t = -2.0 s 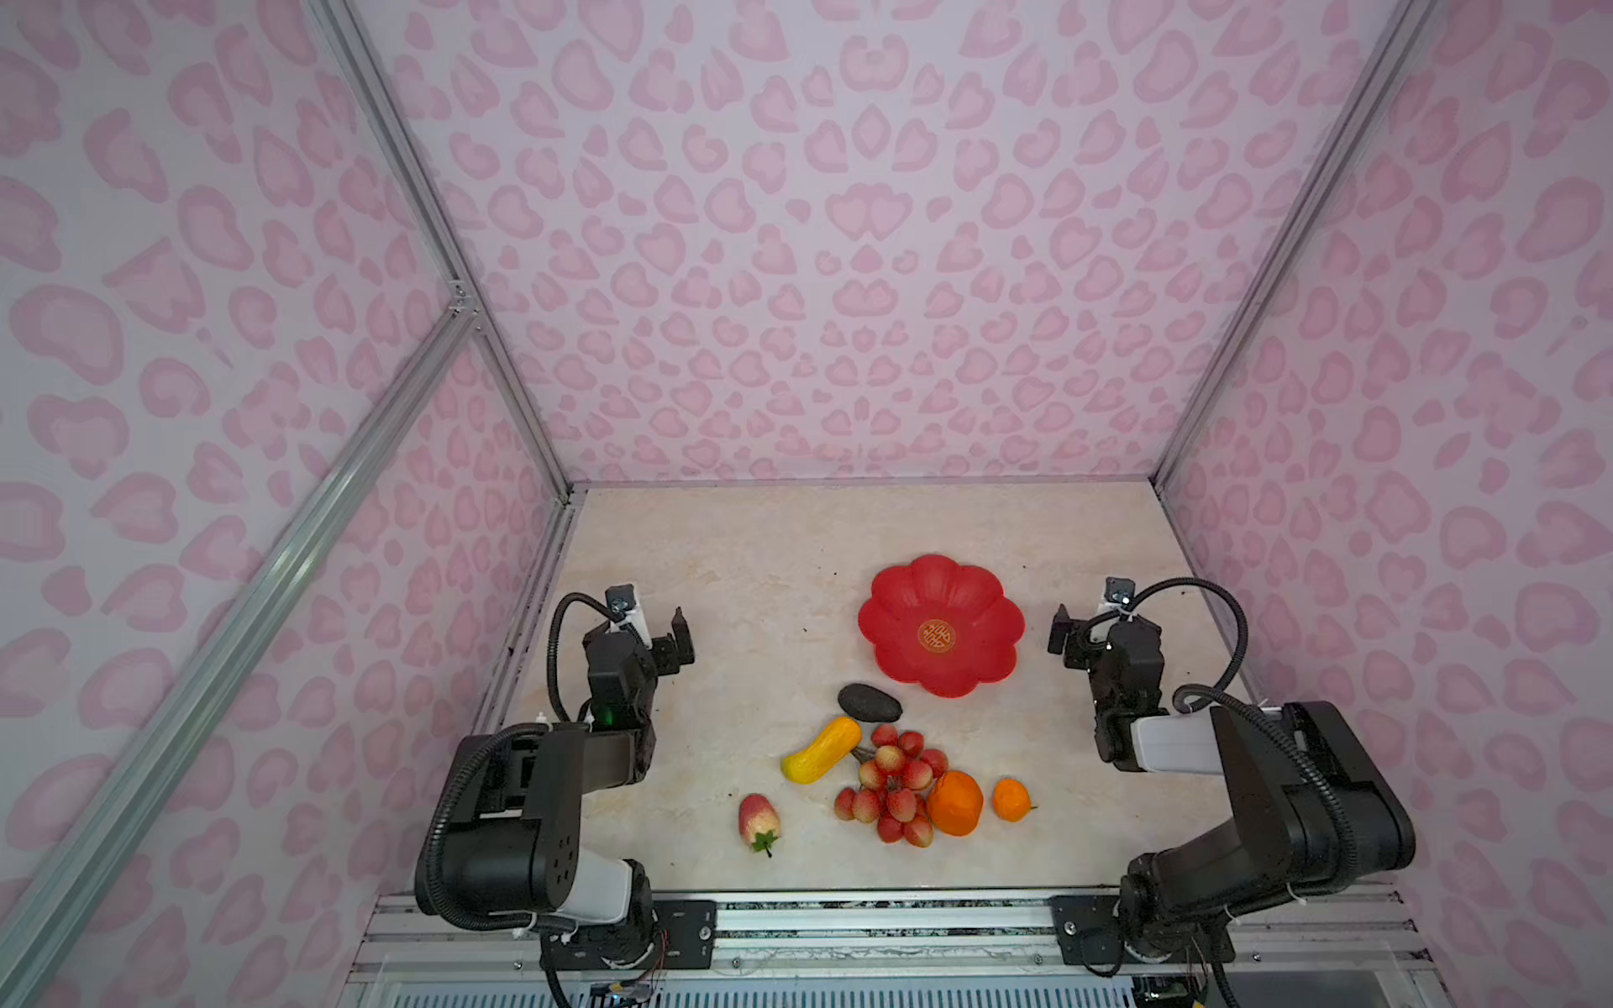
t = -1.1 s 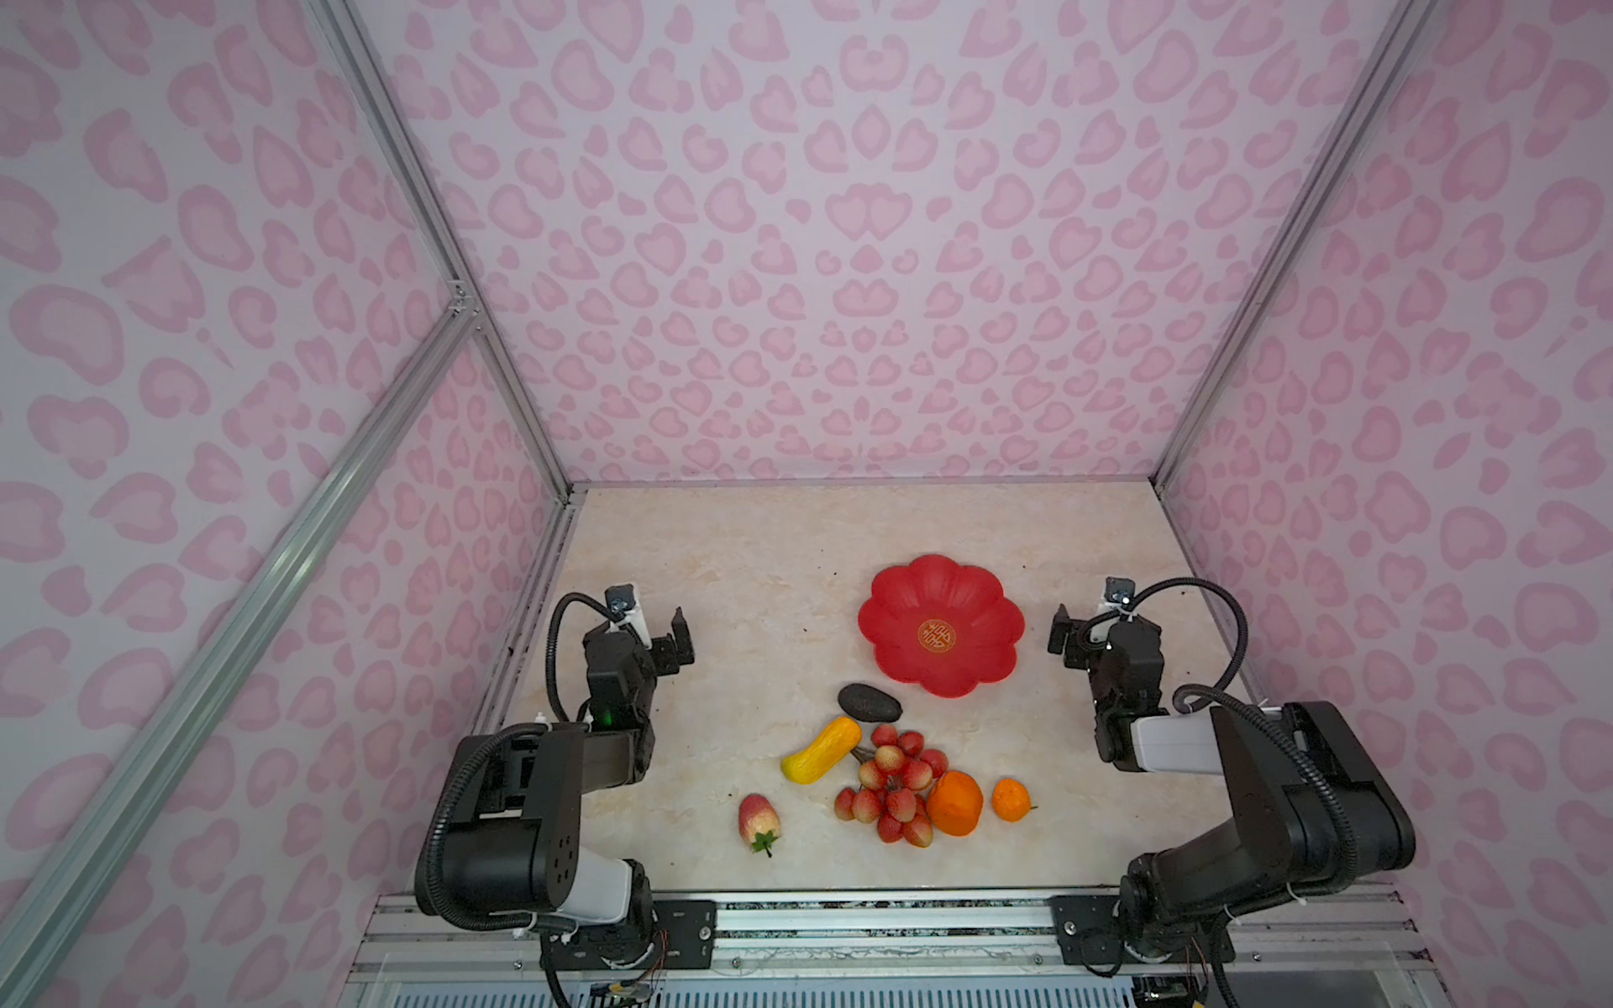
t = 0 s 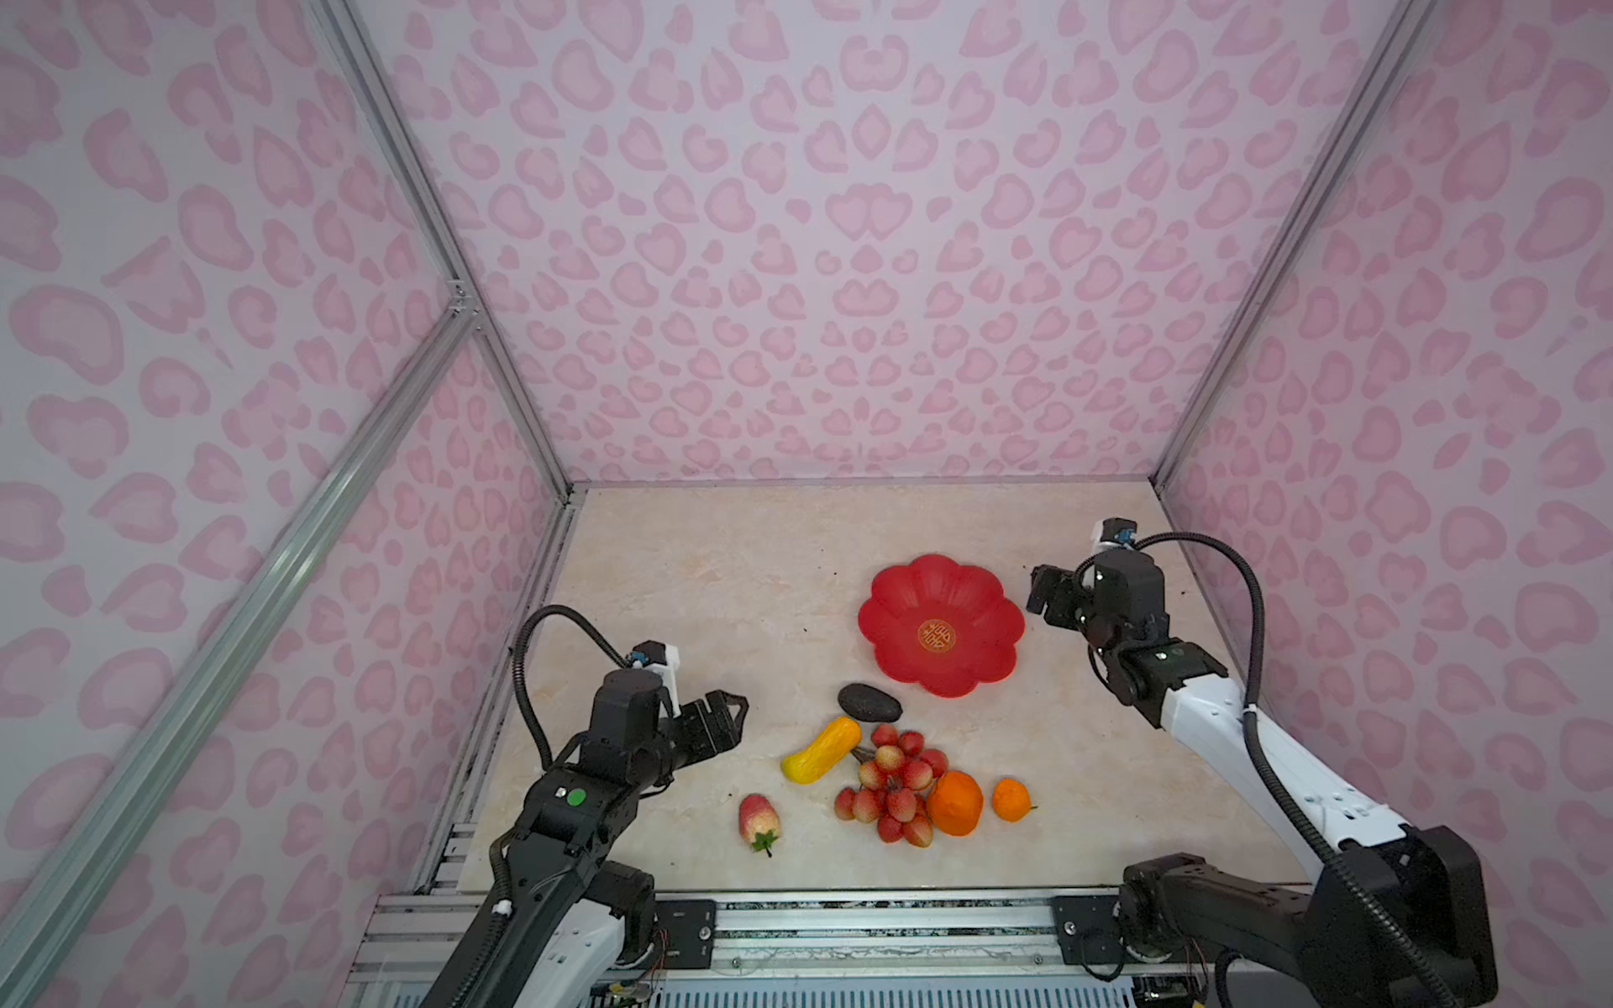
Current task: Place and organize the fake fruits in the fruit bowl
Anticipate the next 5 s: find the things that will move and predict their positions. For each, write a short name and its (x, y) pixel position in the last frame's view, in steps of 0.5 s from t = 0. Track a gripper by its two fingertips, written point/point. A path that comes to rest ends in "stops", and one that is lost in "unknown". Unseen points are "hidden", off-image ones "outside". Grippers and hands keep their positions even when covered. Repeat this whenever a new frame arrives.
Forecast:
red flower-shaped bowl: (940, 625) (940, 625) (940, 625) (940, 625) (940, 625) (940, 625) (940, 625) (908, 621) (895, 620) stops
strawberry: (759, 822) (759, 822) (766, 793) (821, 662) (929, 594) (935, 615) (935, 620) (899, 619) (882, 617) stops
small tangerine: (1011, 799) (1011, 799) (1011, 799) (1011, 799) (1011, 799) (1011, 799) (1011, 799) (1013, 799) (1006, 751) hidden hidden
robot's left gripper: (698, 721)/(744, 703) (725, 809)/(774, 794) (745, 812)/(774, 806) (813, 646)/(843, 649) (925, 588)/(950, 596) (924, 610)/(958, 618) (917, 595)/(960, 601) (848, 601)/(895, 604) (775, 502)/(836, 504) (730, 620)/(789, 622) (760, 703)/(808, 710)
robot's right gripper: (1034, 572)/(1096, 585) (1029, 574)/(1091, 587) (1036, 580)/(1099, 595) (1040, 583)/(1101, 598) (1053, 632)/(1114, 646) (1026, 667)/(1086, 677) (995, 749)/(1044, 752) (1000, 789)/(1033, 793) (998, 727)/(1018, 730) (953, 614)/(972, 615) (912, 613)/(929, 611)

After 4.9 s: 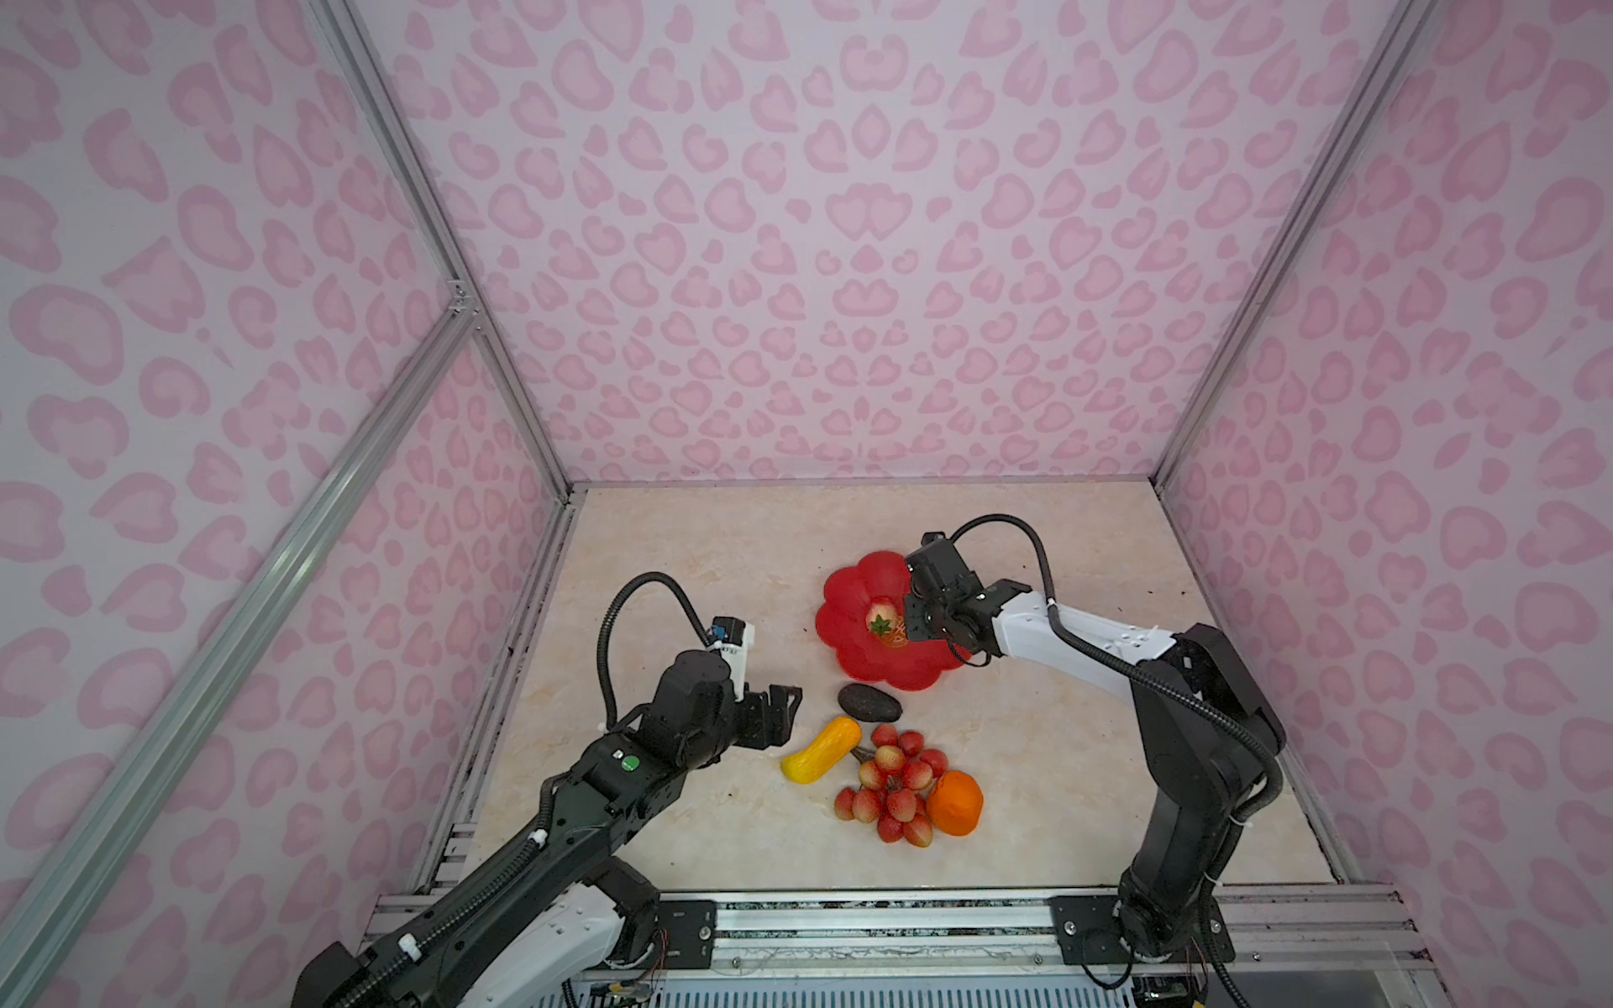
long yellow fruit: (822, 748) (822, 748) (827, 746) (827, 703) (864, 610) (877, 623) (890, 636) stops
large orange: (953, 801) (953, 801) (953, 801) (953, 801) (953, 801) (953, 802) (953, 804) (969, 816) (991, 828) (998, 848) (999, 847)
robot's left gripper: (750, 688)/(800, 694) (786, 738)/(832, 753) (812, 760)/(834, 769) (814, 715)/(829, 721) (856, 623)/(870, 628) (861, 635)/(886, 640) (847, 569)/(889, 576) (737, 599)/(791, 596) (722, 628)/(774, 616) stops
robot's right gripper: (916, 612)/(933, 611) (904, 598)/(939, 597) (946, 573)/(990, 576) (972, 574)/(1017, 581) (996, 612)/(1042, 620) (1007, 665)/(1054, 672) (944, 760)/(998, 749) (934, 790)/(976, 783) (958, 776)/(988, 775) (968, 826)/(1025, 817) (978, 819)/(994, 818)

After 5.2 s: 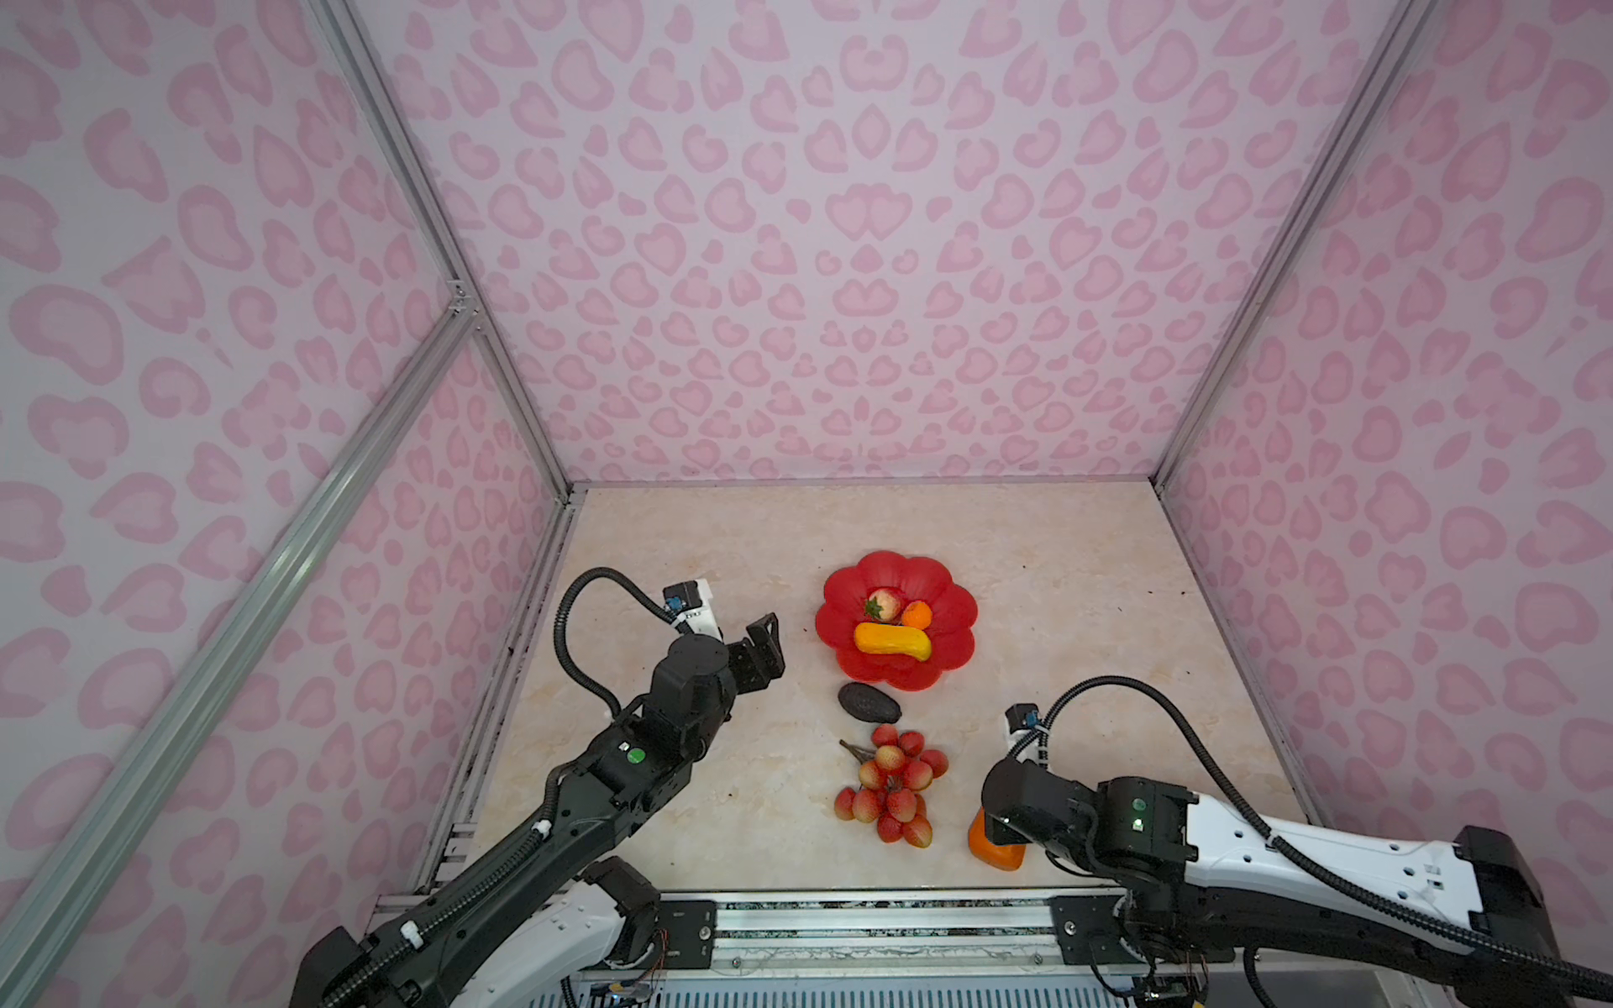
large orange: (998, 839) (999, 695) (950, 642) (920, 638) (922, 640) (926, 639) stops
robot's left gripper: (721, 630)/(774, 617) (723, 641)/(775, 629) (760, 659)/(808, 655) (806, 687)/(850, 691) (839, 706)/(882, 712) (850, 713)/(892, 718) (859, 707)/(884, 710) (840, 707)/(883, 709) (860, 694)/(905, 694) stops
robot's right gripper: (987, 791)/(992, 791) (996, 649)/(1000, 649) (940, 593)/(944, 593) (923, 568)/(964, 567) (968, 578)/(1032, 582) (998, 588)/(1064, 595) (1000, 591)/(1067, 598) (996, 594)/(1061, 600) (1021, 586)/(1088, 595) (1040, 597)/(1107, 606) (1040, 599)/(1106, 608)

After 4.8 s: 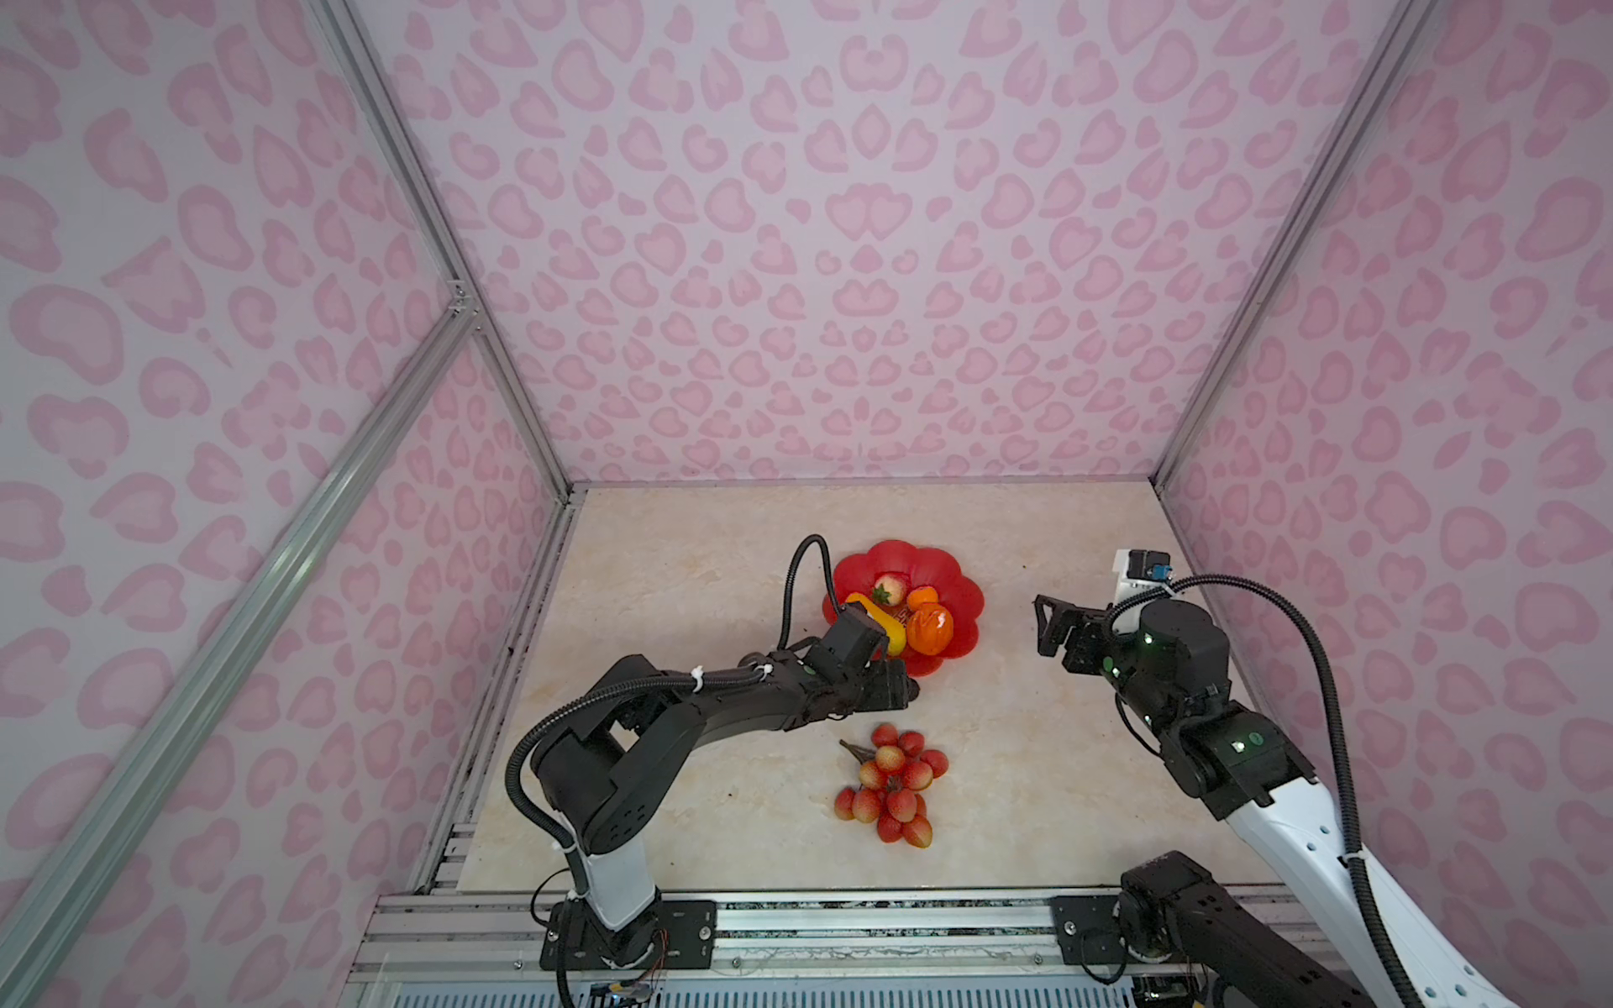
dark avocado: (887, 688) (880, 695) (883, 671) (882, 593) stops
bunch of red grapes: (892, 786) (892, 786) (892, 786) (892, 786) (892, 786) (892, 786) (892, 786) (902, 776) (925, 640) (904, 612) (889, 614)
robot's left gripper: (863, 691)/(910, 687) (868, 691)/(896, 689) (855, 683)/(883, 685) (872, 589)/(897, 591) (871, 593)/(908, 593) (803, 530)/(858, 530) (685, 588)/(749, 576) (668, 608)/(731, 591) (659, 619)/(723, 603) (656, 628)/(721, 613) (654, 631)/(720, 618)
robot's right gripper: (1039, 599)/(1105, 608) (1039, 600)/(1105, 610) (1030, 603)/(1094, 613) (1029, 613)/(1092, 624) (1001, 640)/(1059, 645) (905, 757)/(953, 735) (895, 777)/(926, 767) (894, 746)/(912, 741) (914, 608)/(936, 605) (908, 575)/(928, 573) (907, 562)/(953, 561)

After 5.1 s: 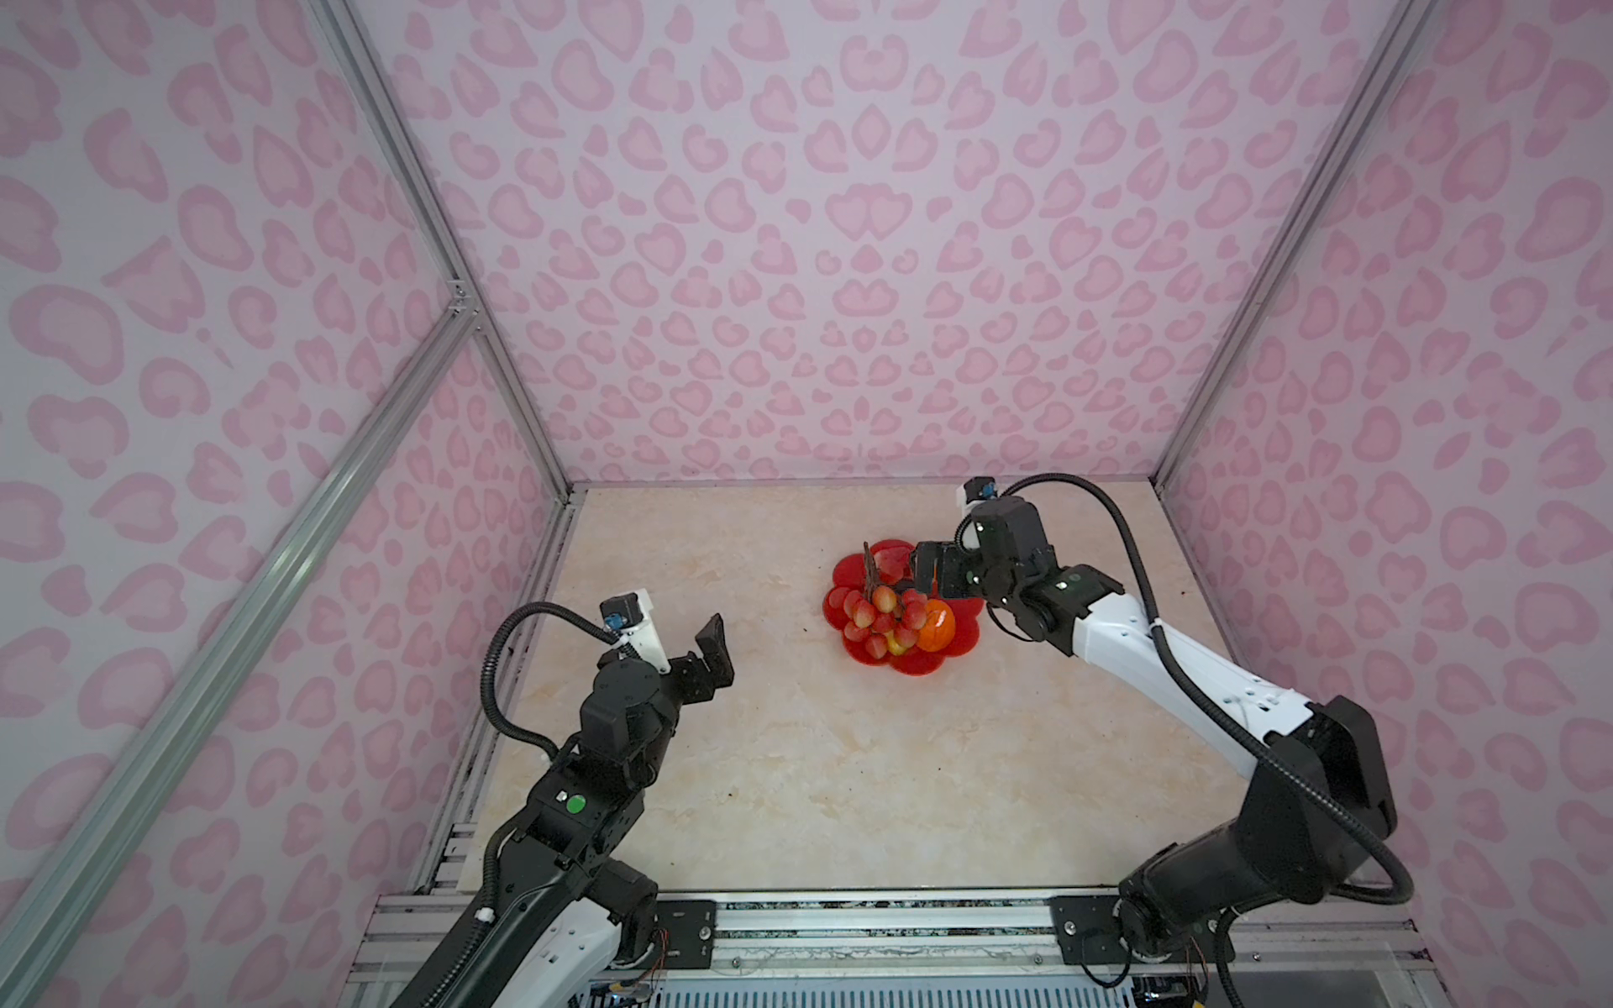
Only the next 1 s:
robot's left gripper: (651, 630)/(718, 618) (584, 662)/(652, 641) (600, 635)/(664, 621)
robot's right gripper: (912, 556)/(973, 555) (1067, 616)/(1139, 628) (1073, 626)/(1141, 638)

